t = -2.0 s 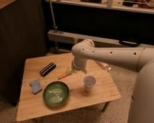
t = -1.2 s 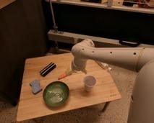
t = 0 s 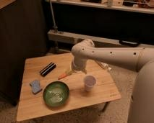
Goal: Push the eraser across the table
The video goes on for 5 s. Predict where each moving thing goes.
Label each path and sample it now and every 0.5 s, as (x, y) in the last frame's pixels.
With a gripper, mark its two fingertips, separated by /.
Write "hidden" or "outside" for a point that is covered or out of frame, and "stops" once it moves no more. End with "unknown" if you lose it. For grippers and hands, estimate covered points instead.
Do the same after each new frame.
robot's right gripper: (67, 74)/(83, 71) (67, 74)/(83, 71) (66, 71)/(82, 69) (56, 64)/(71, 60) (47, 55)/(61, 51) (42, 52)/(50, 49) (41, 52)/(48, 49) (35, 59)/(42, 55) (34, 63)/(41, 58) (36, 63)/(40, 60) (40, 62)/(40, 62)

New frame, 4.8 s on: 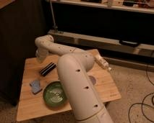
black striped eraser: (48, 69) (48, 69) (48, 69) (48, 69) (48, 70) (49, 70) (49, 71) (48, 71) (48, 71) (49, 71) (55, 74)
robot's right gripper: (39, 62)/(40, 62) (40, 64)/(41, 63) (41, 65)/(41, 65) (42, 66)/(42, 66) (44, 67)/(44, 66) (43, 68)/(44, 67) (41, 70)/(42, 70) (41, 68)/(42, 67) (41, 68)/(42, 67) (44, 69)/(44, 69) (50, 72)/(51, 72)

